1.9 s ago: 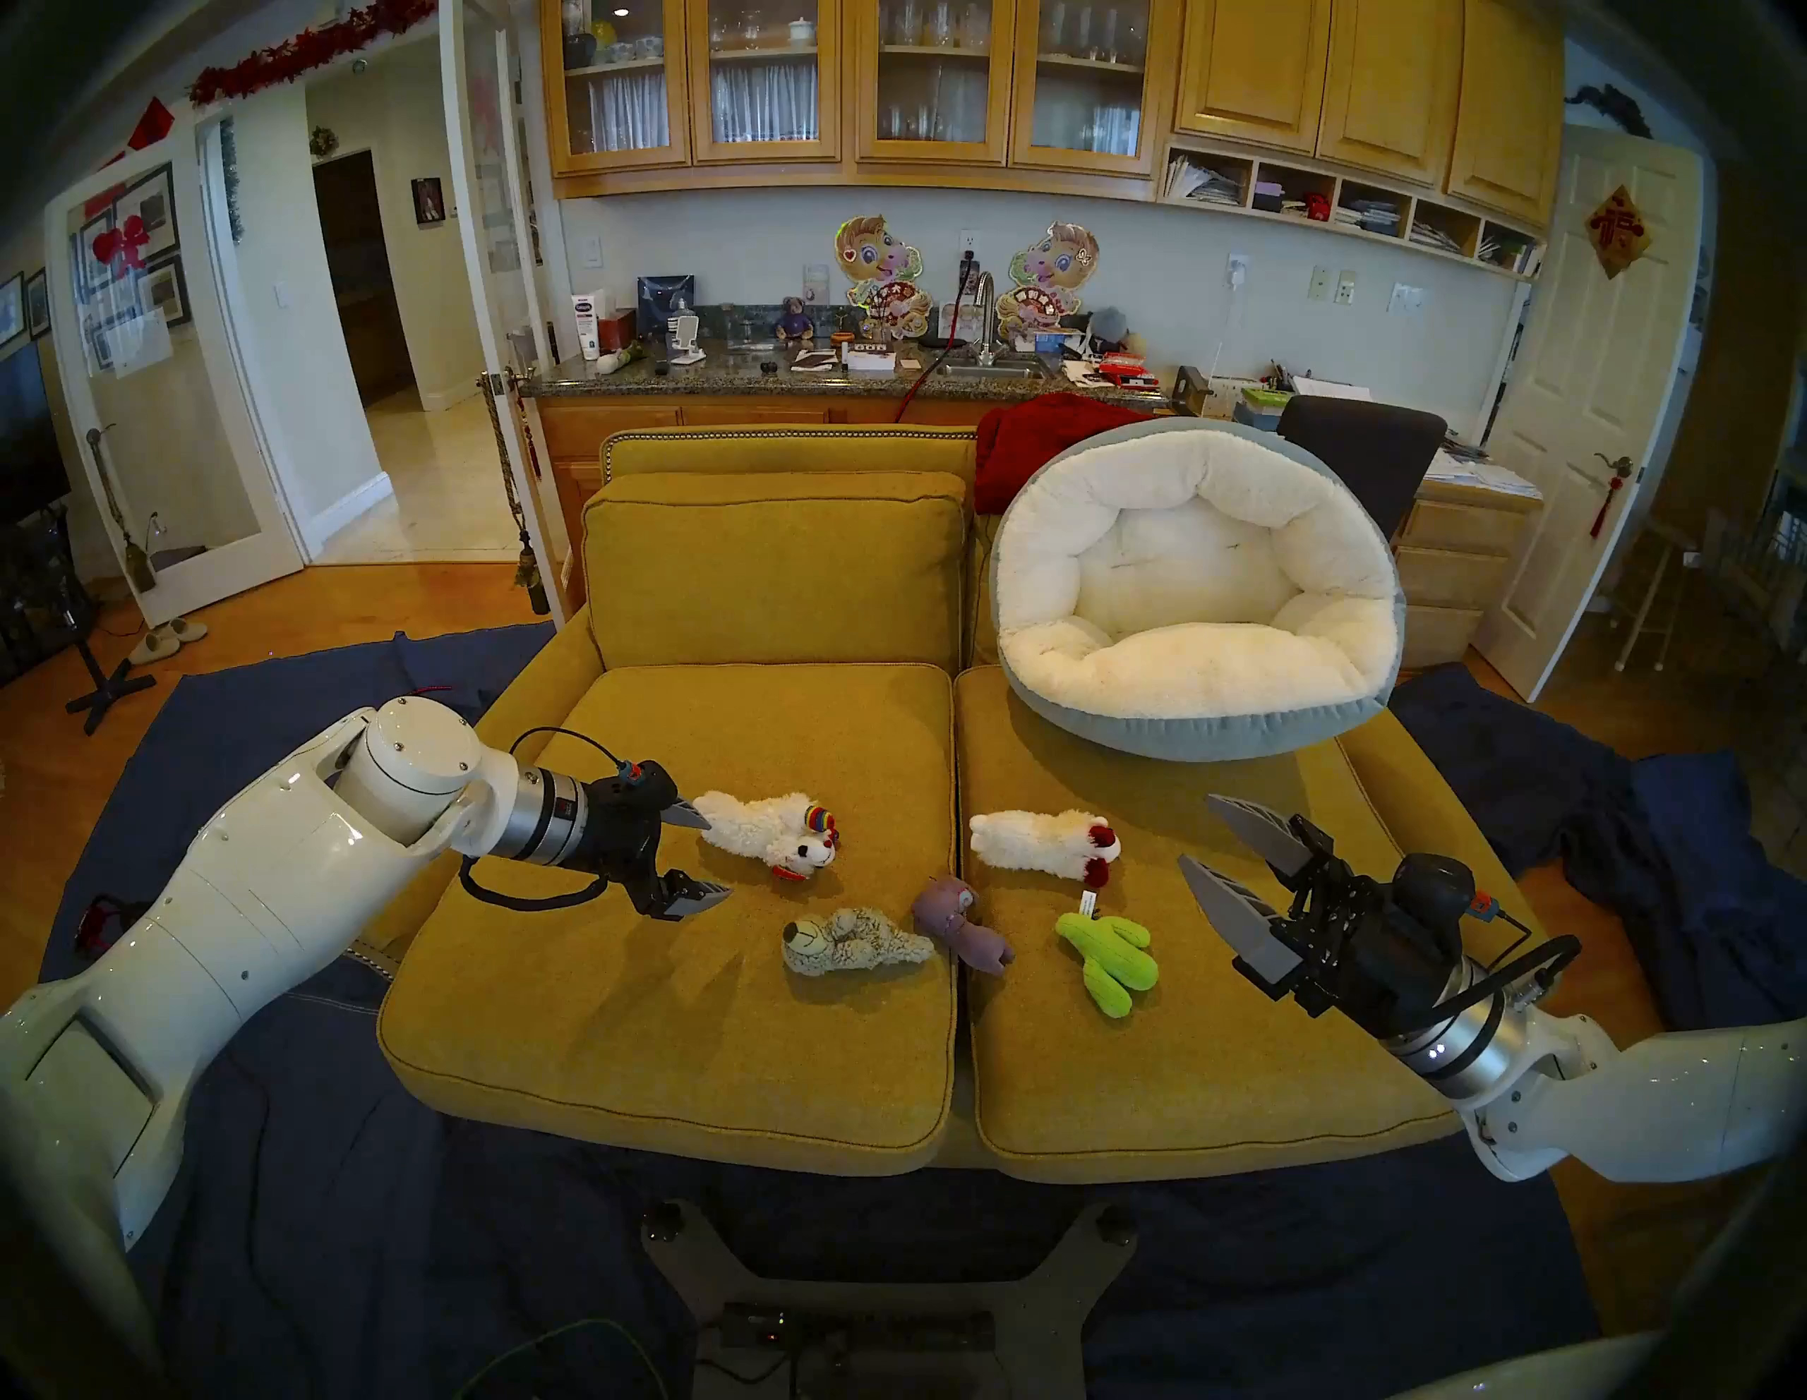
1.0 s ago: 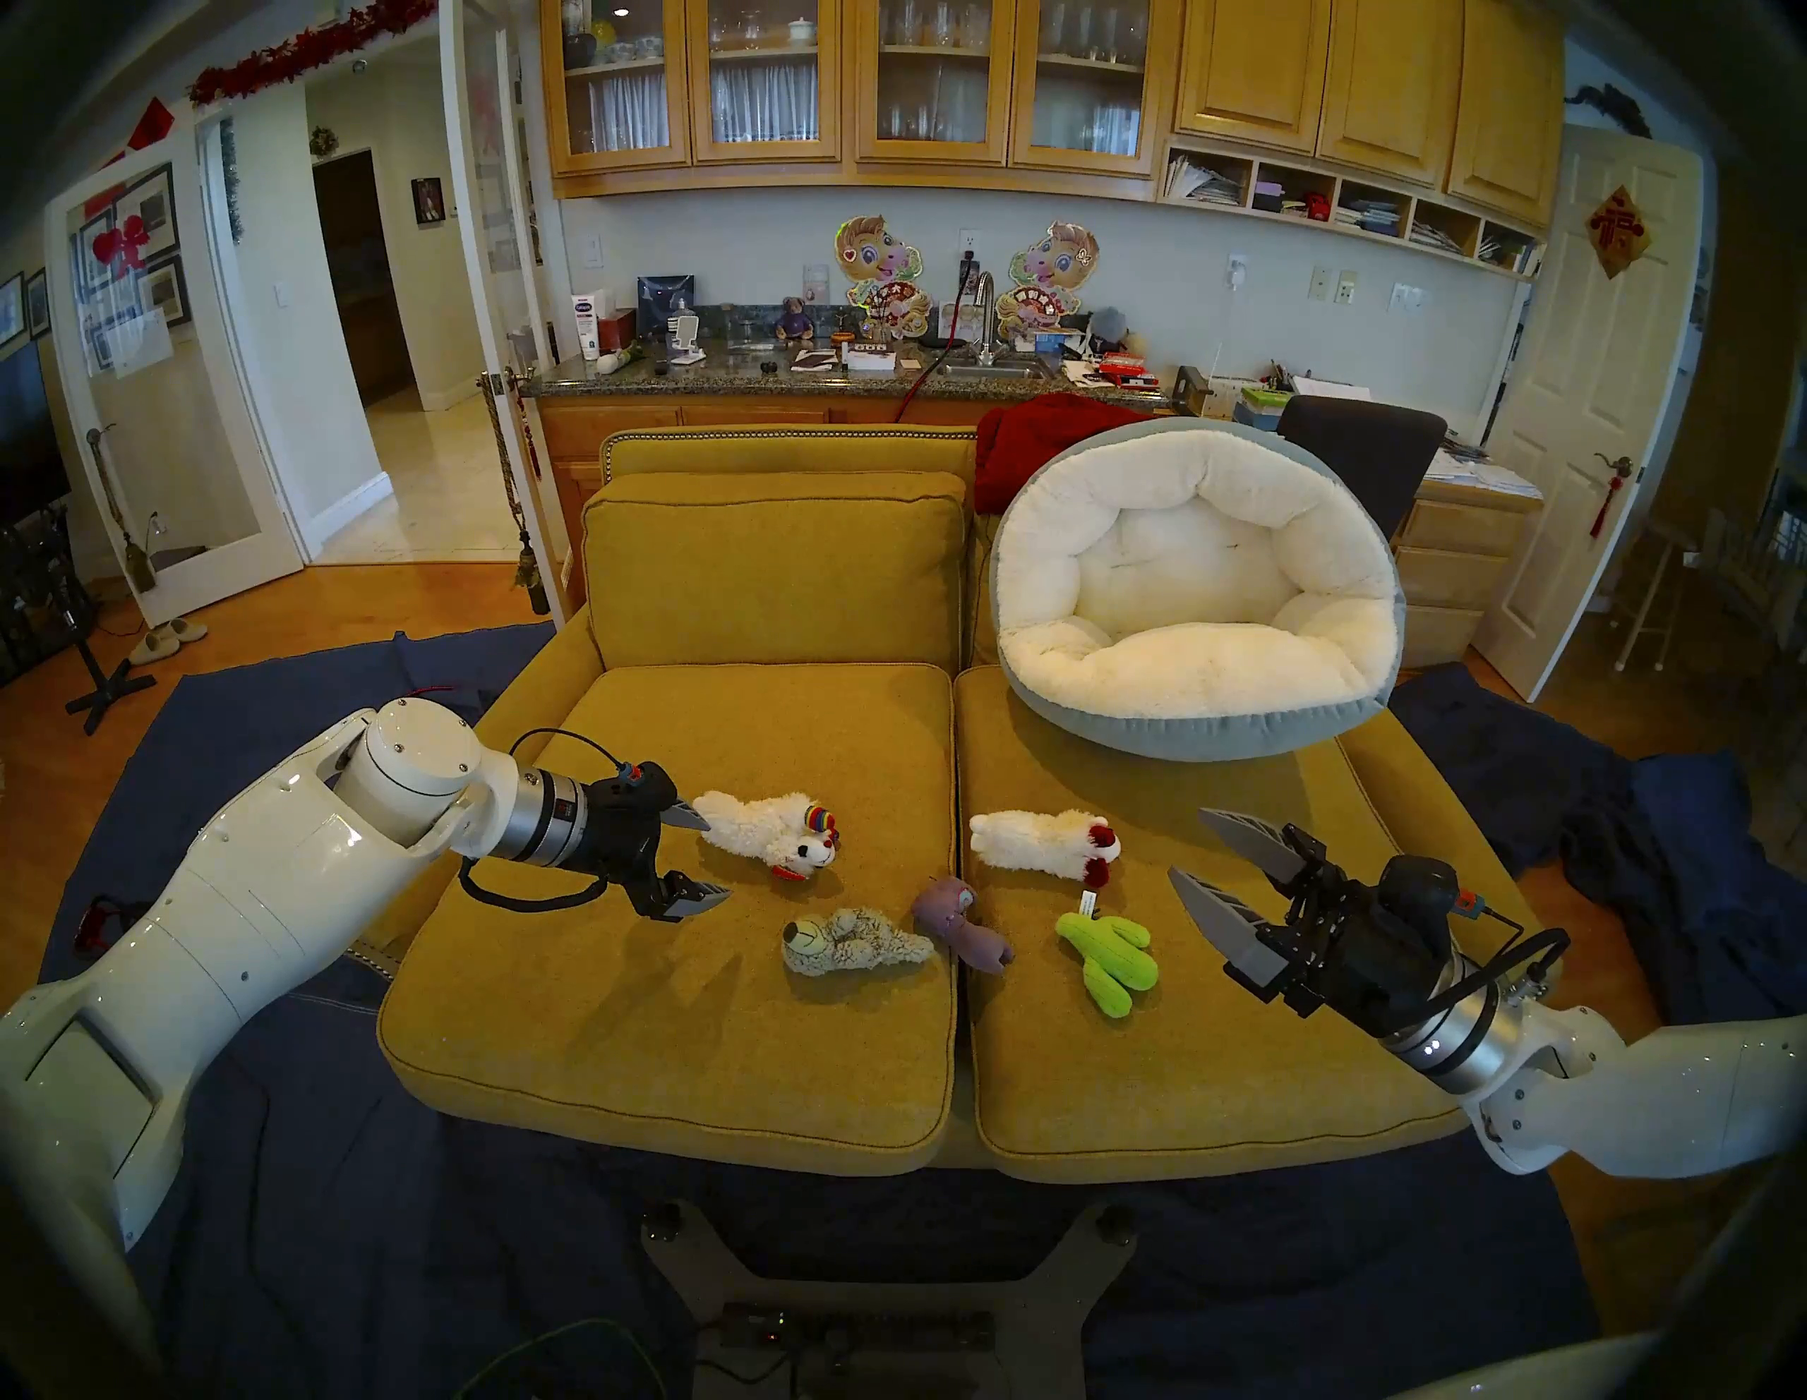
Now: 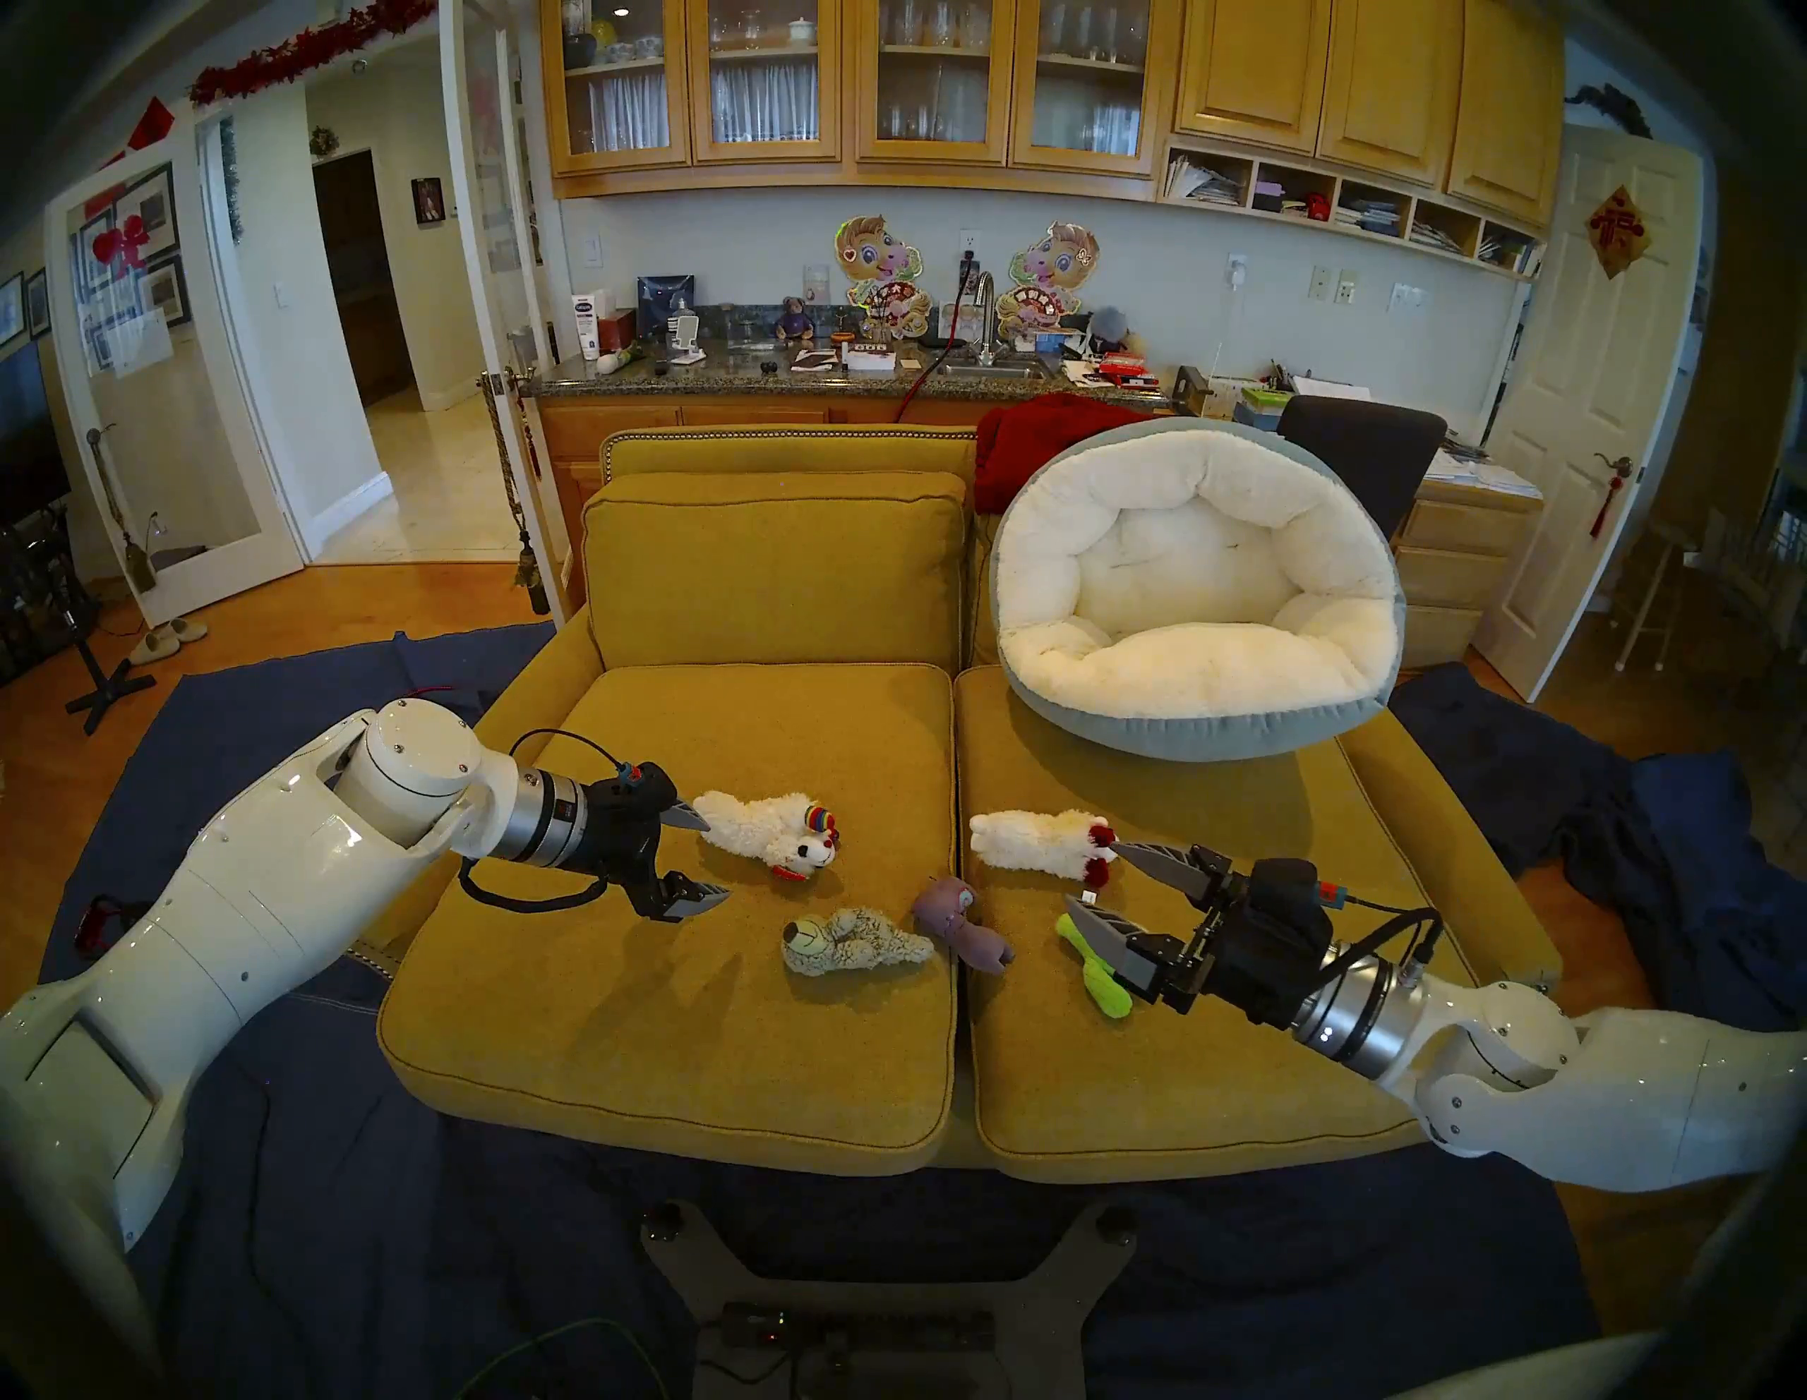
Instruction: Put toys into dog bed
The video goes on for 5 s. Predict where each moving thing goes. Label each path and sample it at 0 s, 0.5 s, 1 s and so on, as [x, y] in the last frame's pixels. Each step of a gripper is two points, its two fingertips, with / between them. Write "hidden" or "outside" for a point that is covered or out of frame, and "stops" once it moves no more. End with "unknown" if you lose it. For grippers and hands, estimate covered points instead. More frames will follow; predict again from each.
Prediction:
green cactus plush toy: [1107, 957] [1107, 957] [1107, 957] [1109, 952] [1111, 947] [1112, 943] [1115, 895] [1139, 796] [1169, 716] [1200, 641] [1217, 610]
robot's right gripper: [1158, 872]/[1122, 924] [1162, 874]/[1113, 922] [1185, 901]/[1129, 942] [1171, 920]/[1116, 959] [1170, 942]/[1116, 983] [1146, 956]/[1125, 972] [1140, 925]/[1133, 931] [1166, 830]/[1158, 835] [1189, 735]/[1181, 739] [1217, 672]/[1208, 675] [1235, 636]/[1226, 638]

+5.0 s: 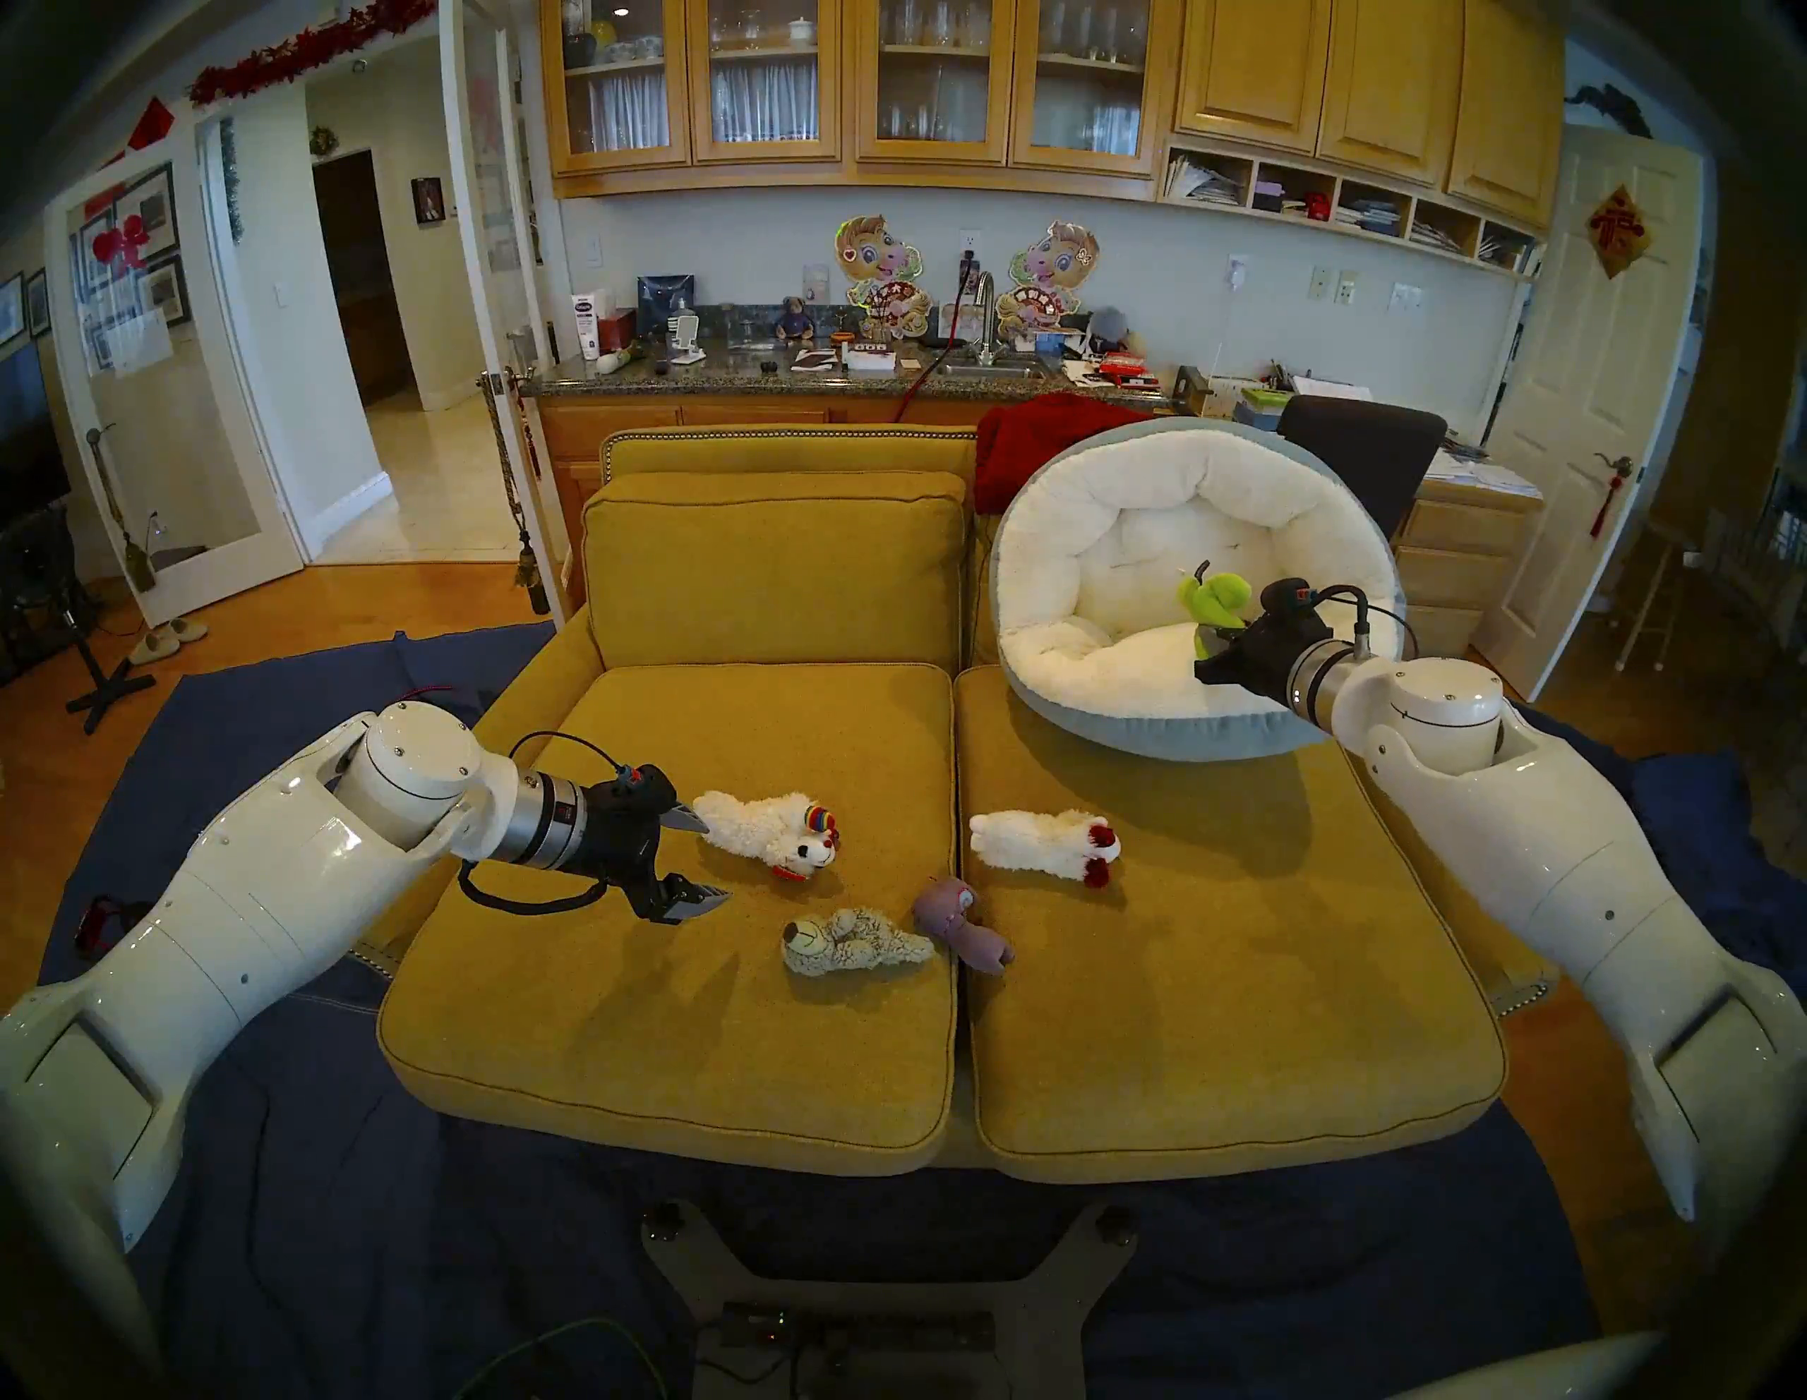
green cactus plush toy: [1217, 610] [1208, 593] [1186, 600] [1153, 614] stops
robot's right gripper: [1235, 636]/[1226, 638] [1225, 617]/[1216, 620] [1211, 617]/[1203, 620] [1215, 598]/[1184, 611] [1206, 586]/[1161, 608] [1165, 686]/[1121, 723] [1145, 765]/[1108, 813] [1145, 790]/[1100, 837] [1139, 811]/[1092, 853] [1126, 829]/[1080, 869] [1098, 855]/[1088, 864]

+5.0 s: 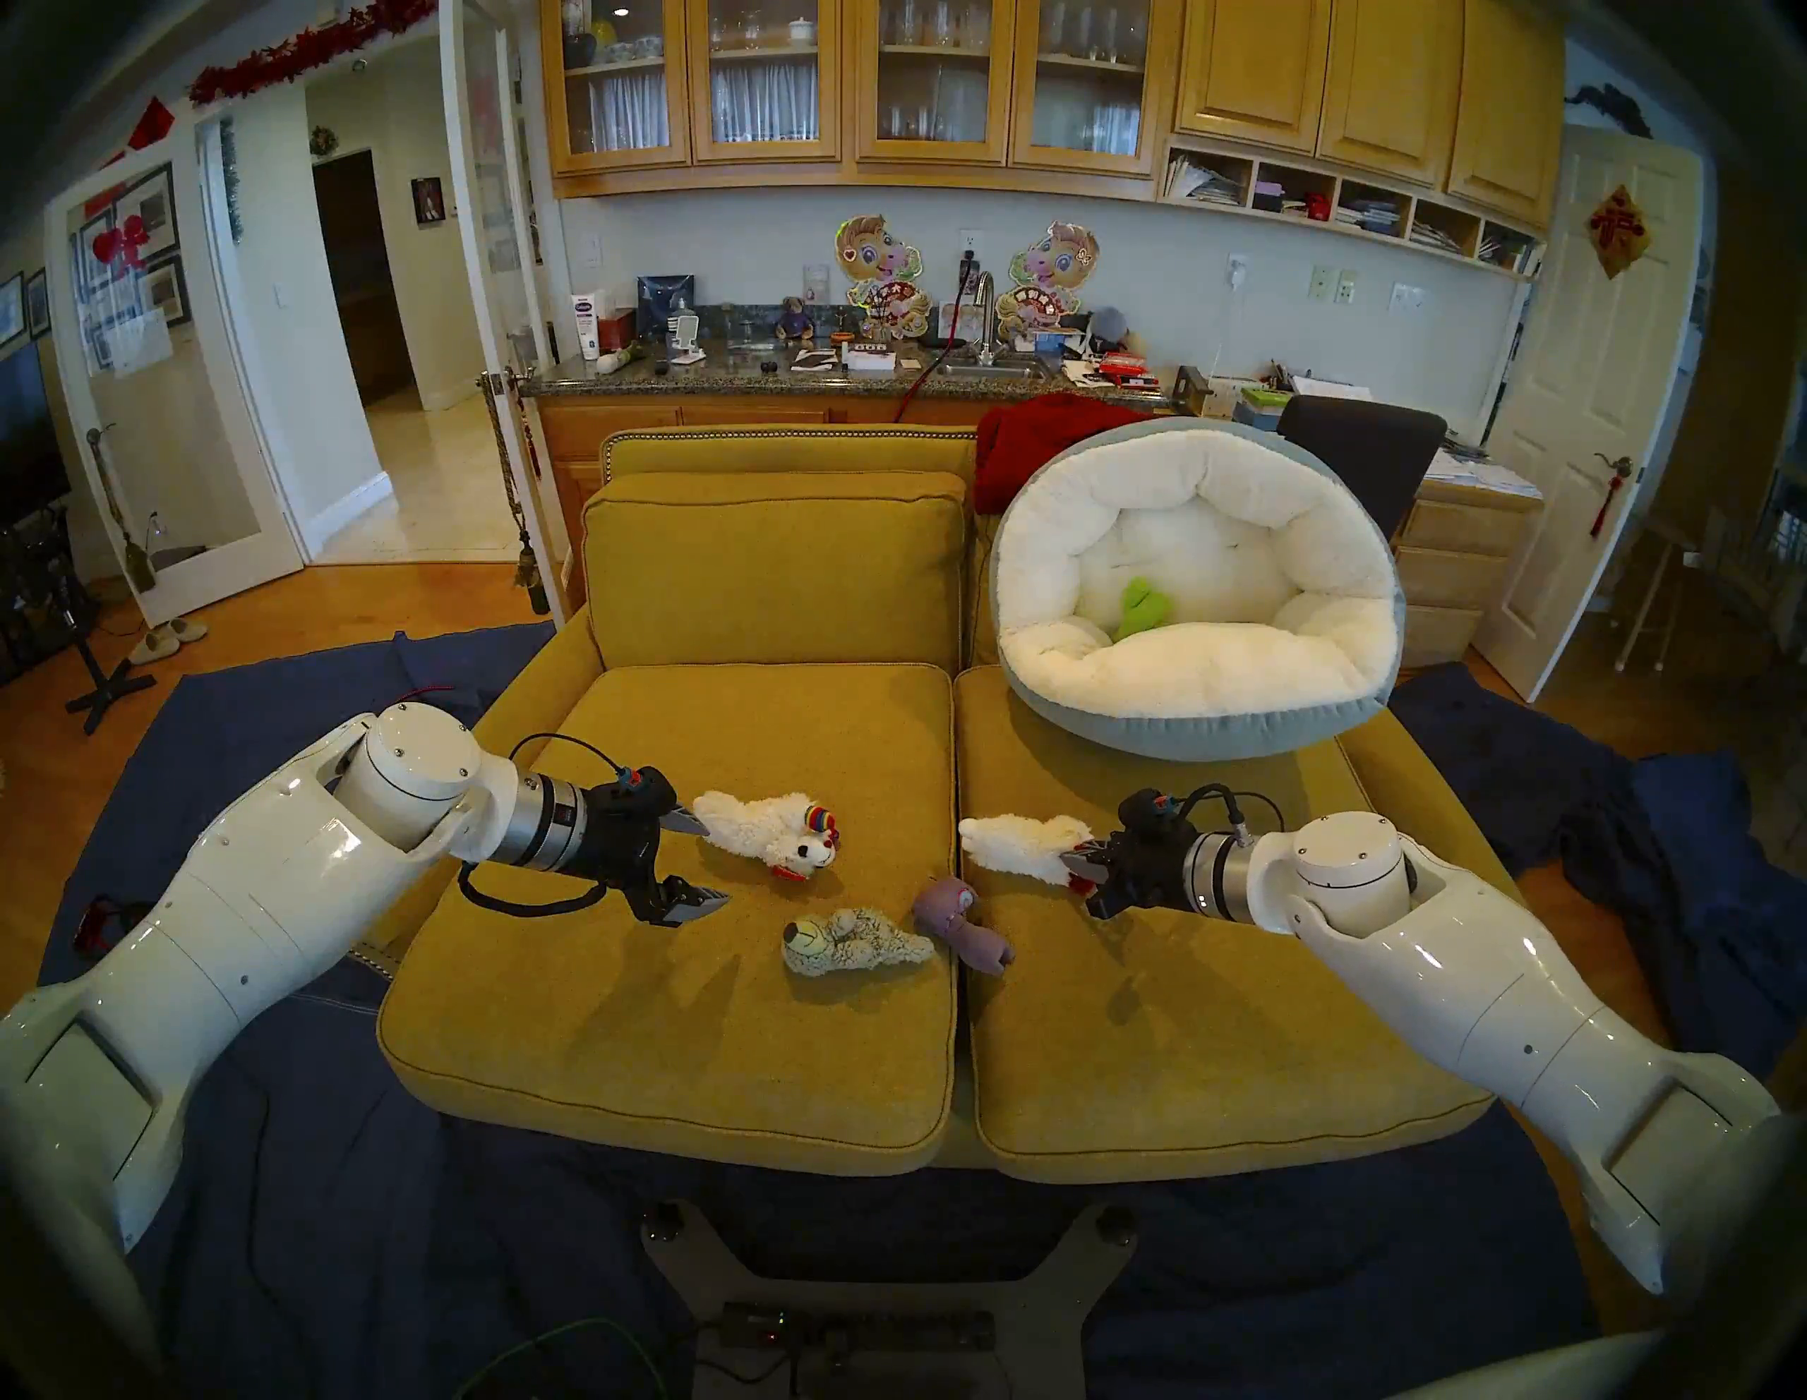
white lamb plush toy with red paws: [1033, 850] [1062, 760] [1090, 670] [1118, 594] [1148, 573] [1166, 573] [1159, 594] stops
robot's right gripper: [1098, 855]/[1088, 864] [1086, 816]/[1085, 818] [1126, 716]/[1125, 718] [1186, 597]/[1185, 598] [1217, 584]/[1215, 584] [1218, 576]/[1216, 576] [1219, 587]/[1215, 588] [1217, 546]/[1166, 566] [1143, 594]/[1090, 626] [1080, 726]/[1041, 767] [1055, 854]/[1025, 904]

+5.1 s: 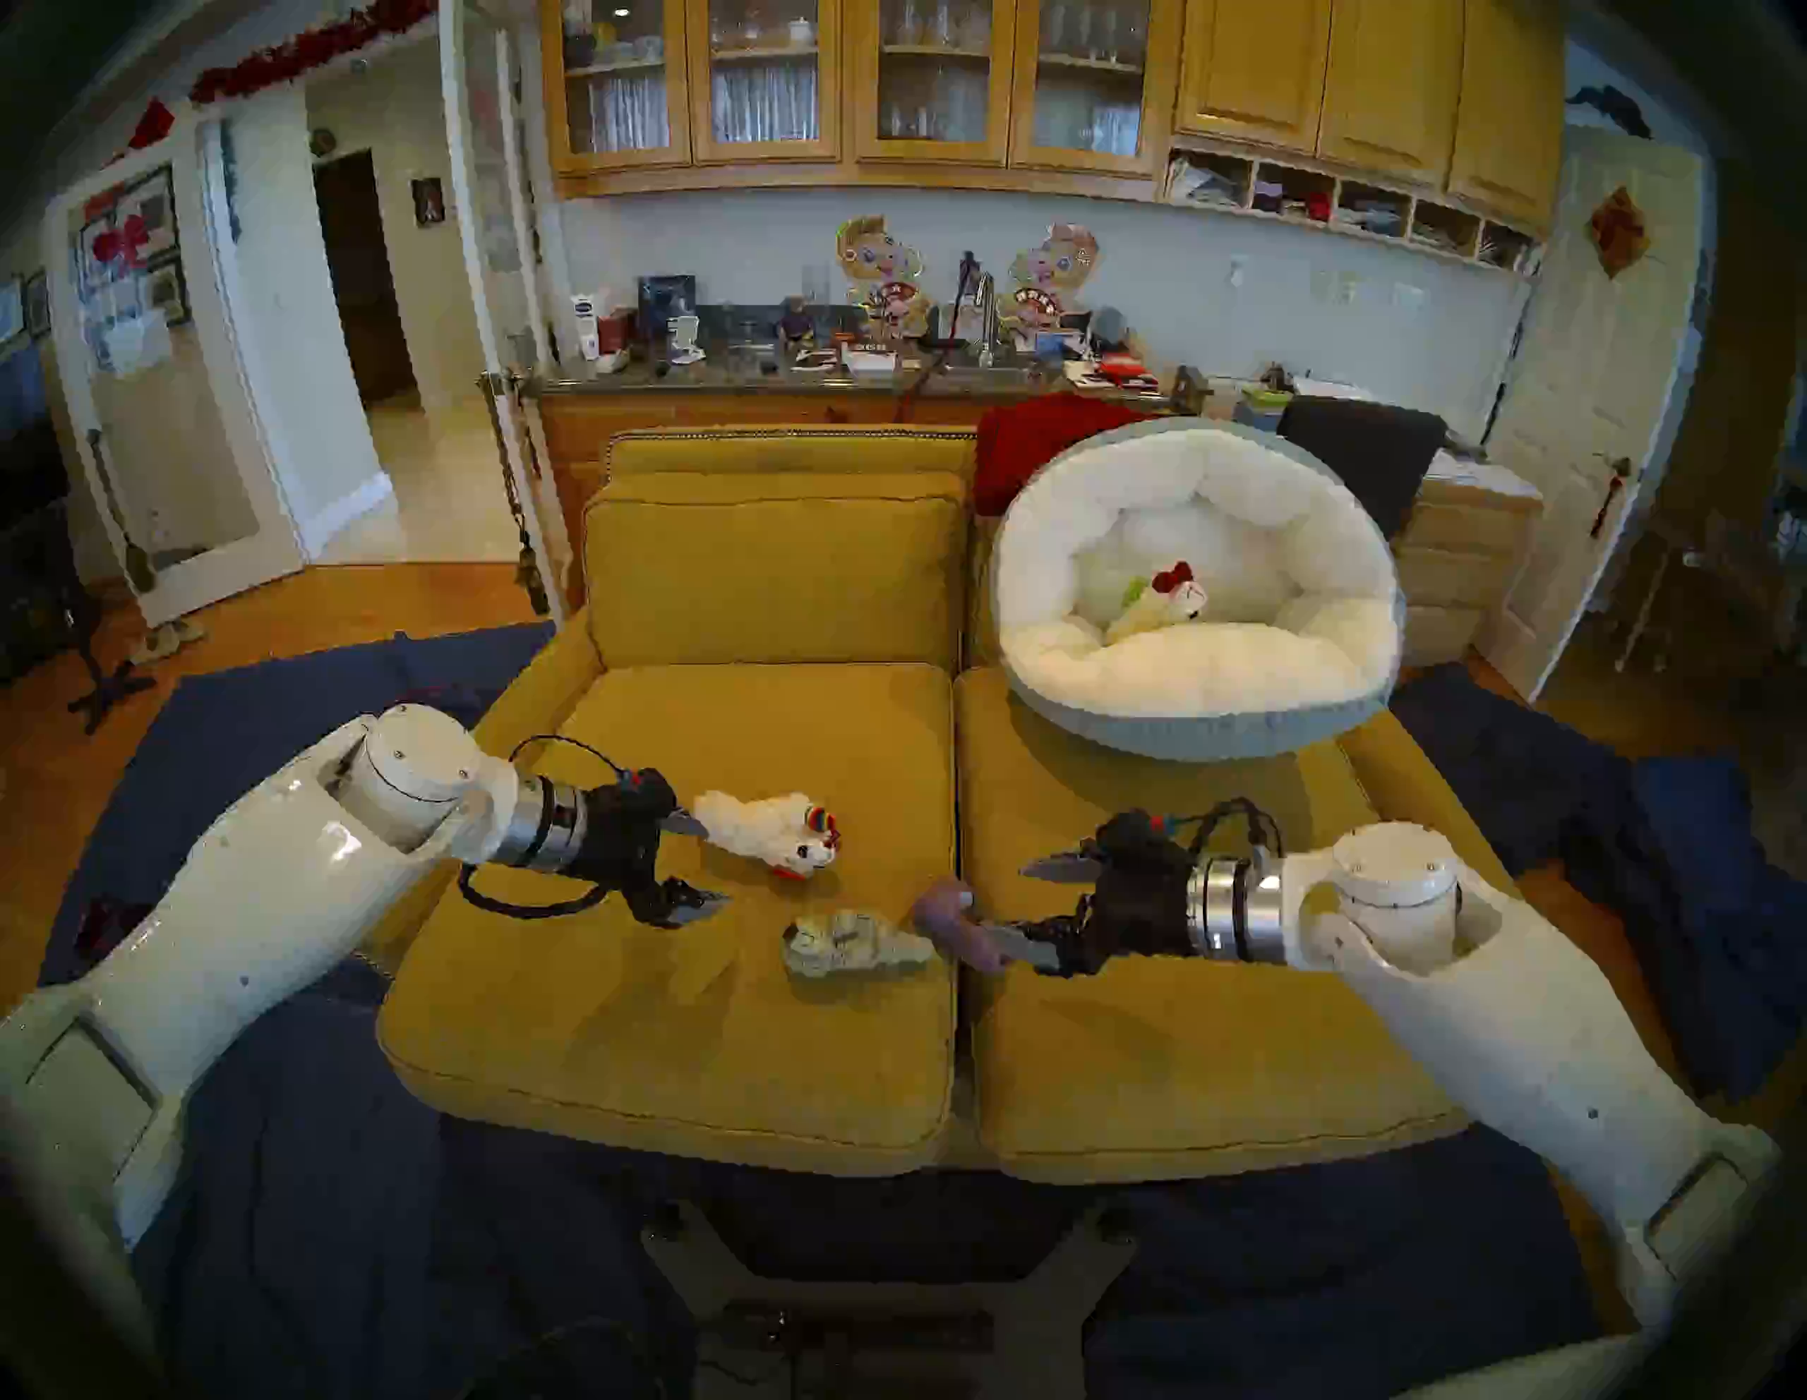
purple plush toy: [960, 926] [960, 926] [961, 926] [966, 924] [970, 923] [976, 887] [1010, 781] [1089, 656] [1157, 620] [1225, 584] [1237, 587]
robot's right gripper: [1056, 870]/[1025, 921] [1062, 908]/[1018, 957] [1033, 943]/[987, 991] [1029, 931]/[983, 982] [1024, 942]/[980, 998] [1008, 942]/[1006, 944] [1031, 839]/[1030, 840] [1108, 704]/[1106, 705] [1182, 657]/[1180, 658] [1237, 627]/[1235, 628] [1252, 631]/[1250, 632]

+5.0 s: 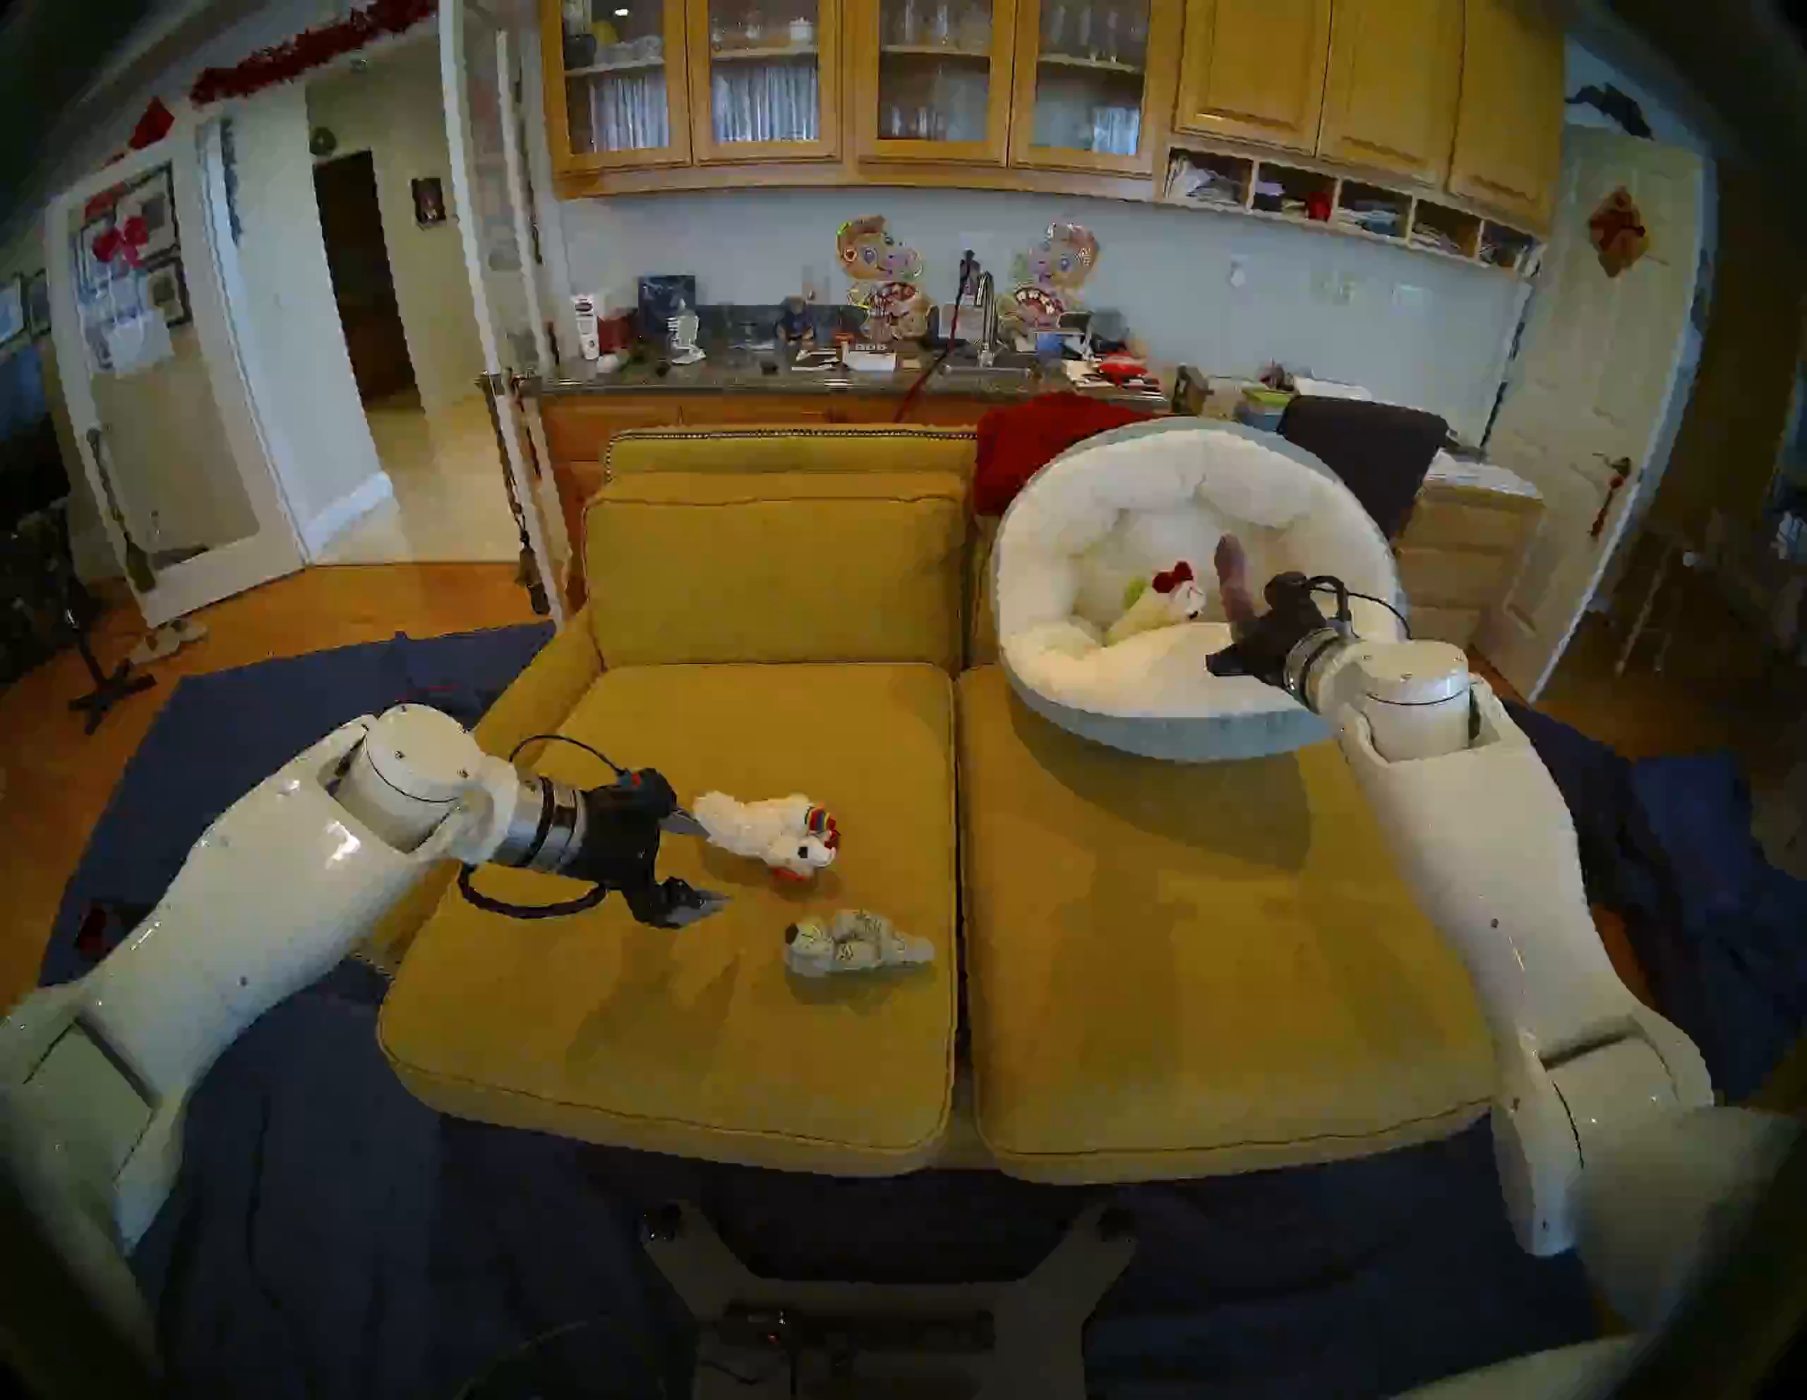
purple plush toy: [1237, 587] [1206, 604] [1197, 608] stops
robot's right gripper: [1252, 631]/[1250, 632] [1259, 617]/[1234, 625] [1273, 582]/[1208, 605] [1243, 531]/[1180, 560] [1196, 560]/[1139, 594] [1107, 684]/[1064, 730] [1033, 817]/[1005, 879] [1006, 894]/[976, 968] [1009, 911]/[962, 981] [977, 931]/[928, 997] [950, 938]/[900, 1002]

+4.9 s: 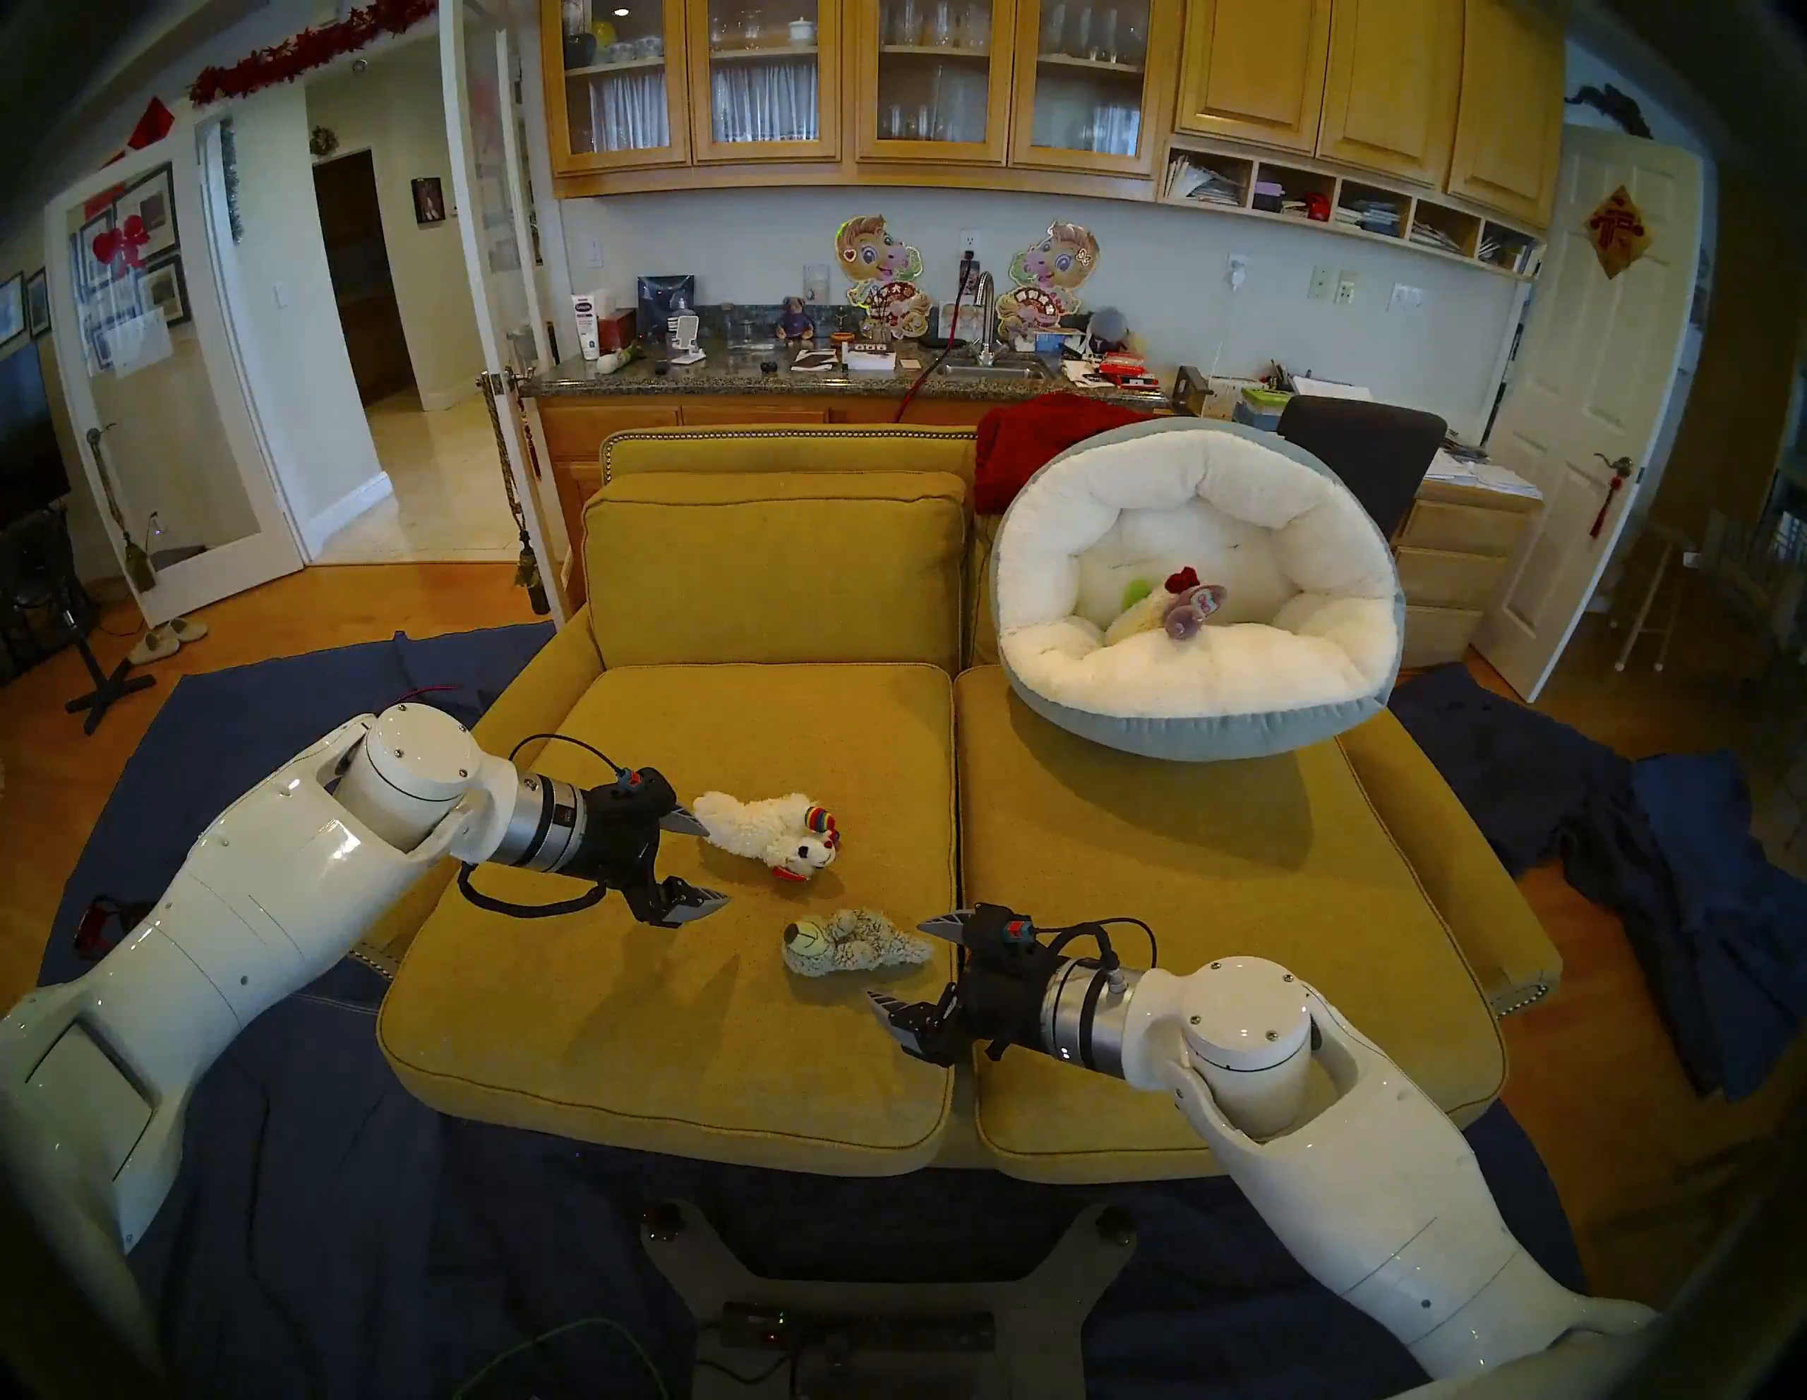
grey-green knotted toy: [855, 943] [855, 943] [858, 931] [865, 906] [947, 797] [1048, 669] [1077, 630] [1092, 612] [1095, 612] [1110, 604] [1110, 627]
robot's right gripper: [954, 938]/[905, 1002] [931, 934]/[882, 997] [924, 921]/[875, 981] [905, 911]/[891, 928] [941, 840]/[940, 842] [1069, 697]/[1068, 698] [1148, 637]/[1146, 638] [1125, 618]/[1124, 619] [1117, 624]/[1115, 626] [1133, 605]/[1131, 606] [1128, 628]/[1126, 629]

